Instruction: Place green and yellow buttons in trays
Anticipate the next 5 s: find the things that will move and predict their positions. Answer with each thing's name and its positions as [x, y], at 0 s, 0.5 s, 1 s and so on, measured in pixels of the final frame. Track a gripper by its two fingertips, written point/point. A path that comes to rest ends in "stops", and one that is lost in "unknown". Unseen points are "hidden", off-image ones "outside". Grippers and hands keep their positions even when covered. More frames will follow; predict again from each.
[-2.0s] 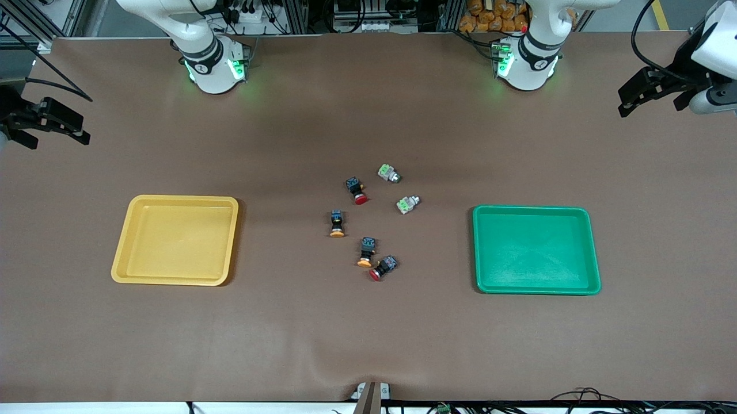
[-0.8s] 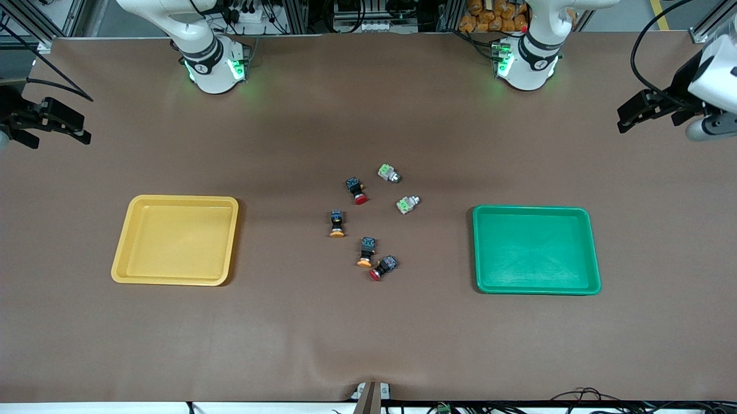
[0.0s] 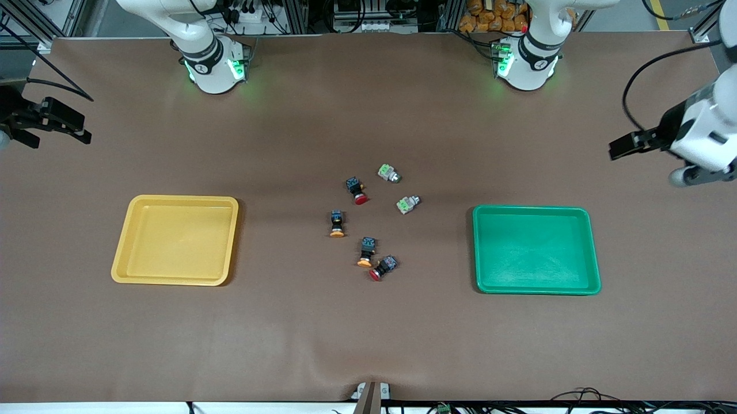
robot's left gripper: [611, 158]/[655, 148] [534, 186]/[572, 173] [452, 213]/[482, 194] [415, 220]/[439, 199] [400, 222]/[420, 200] [405, 219]/[426, 199] [402, 219]/[423, 200] [401, 218]/[423, 200] [396, 215]/[418, 198] [398, 212]/[415, 201] [411, 218]/[429, 207]

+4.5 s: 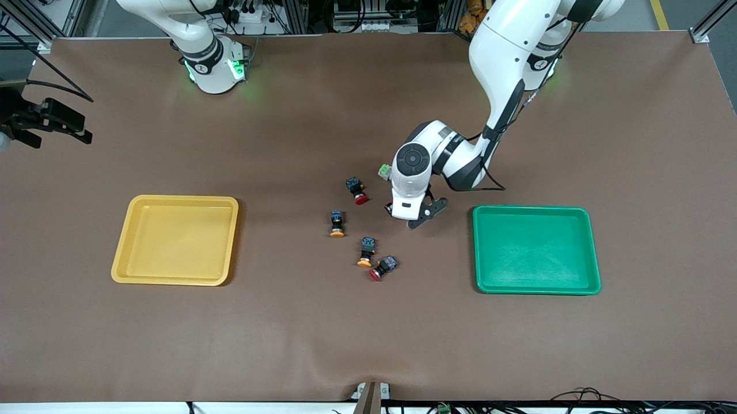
yellow button with black body: [336, 223] [336, 223] [336, 223] [336, 223] [336, 223] [336, 223] [336, 223] [336, 223] hidden hidden [233, 230]
robot's left gripper: [398, 212]/[414, 201] [409, 218]/[427, 207] [446, 226]/[466, 215] [480, 234]/[500, 224] [508, 235]/[529, 226] [516, 229]/[537, 218] [532, 225]/[554, 216] [539, 224]/[561, 215] [557, 235]/[579, 227] [557, 247]/[579, 240] [548, 257]/[579, 246]
robot's right gripper: [43, 144]/[90, 140] [44, 145]/[91, 141] [66, 168]/[109, 165] [125, 197]/[162, 192] [215, 212]/[250, 213] [270, 222]/[303, 222] [310, 221]/[340, 224] [322, 220]/[341, 223] [327, 221]/[338, 223] [304, 218]/[314, 221] [227, 227]/[239, 228]

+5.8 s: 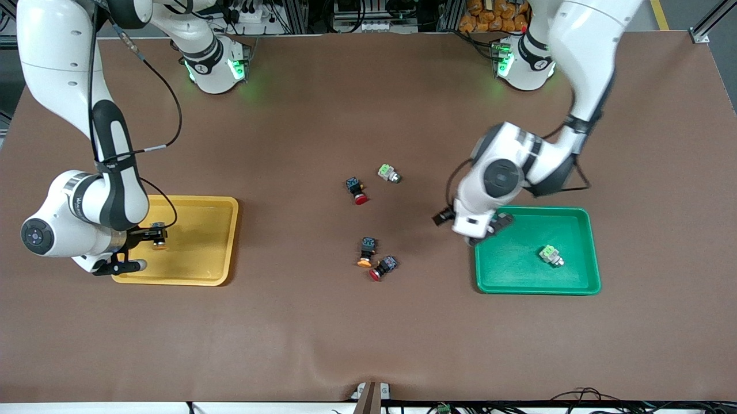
green button: [389, 174] [389, 174] hidden hidden hidden [466, 223] [508, 238] [516, 242] stops
yellow button with black body: [366, 252] [366, 252] [366, 252] [366, 252] [366, 252] [366, 252] [366, 252] [366, 252] [366, 252] [364, 251] [343, 253]
robot's left gripper: [443, 221]/[469, 204] [394, 192]/[417, 172] [382, 185]/[402, 166] [378, 181]/[396, 163] [385, 187]/[394, 179] [448, 222]/[458, 214] [503, 243]/[514, 235] [511, 256]/[531, 243] [553, 250]/[585, 232] [596, 187]/[640, 173] [641, 181]/[690, 174]
robot's right gripper: [154, 235]/[164, 234] [157, 236]/[169, 234] [150, 235]/[177, 232] [161, 233]/[187, 228] [181, 237]/[207, 230] [207, 241]/[235, 238] [257, 246]/[288, 247] [314, 251]/[344, 255] [348, 251]/[376, 259] [362, 248]/[377, 253] [339, 250]/[352, 256]

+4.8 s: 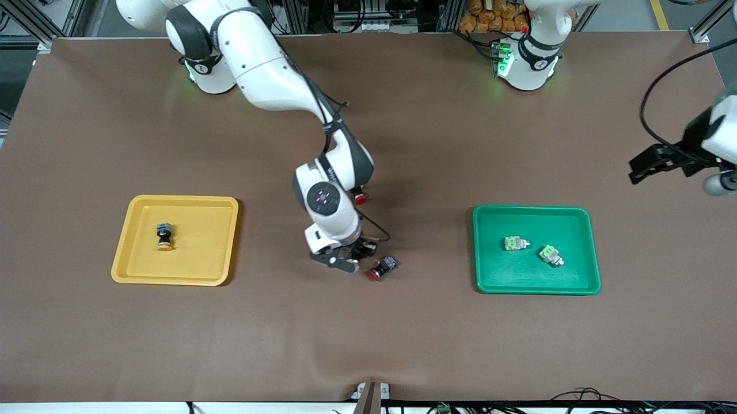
yellow button with black body: [363, 250] [305, 259] [243, 254] [226, 251] [210, 248] [196, 245] stops
robot's left gripper: [632, 181]/[681, 173] [646, 181]/[695, 173] [650, 180]/[699, 172] [638, 175]/[688, 167] [618, 162]/[670, 158] [614, 158]/[664, 154] [620, 154]/[670, 149] [620, 154]/[670, 149] [622, 154]/[672, 149] [624, 150]/[673, 144] [629, 146]/[678, 140]
robot's right gripper: [353, 250]/[366, 254] [299, 252]/[313, 257] [236, 249]/[252, 251] [191, 246]/[206, 245] [185, 243]/[202, 242] [179, 241]/[206, 238] [174, 243]/[202, 238] [162, 253]/[191, 247] [109, 260]/[140, 254] [77, 256]/[106, 250] [49, 209]/[87, 210]

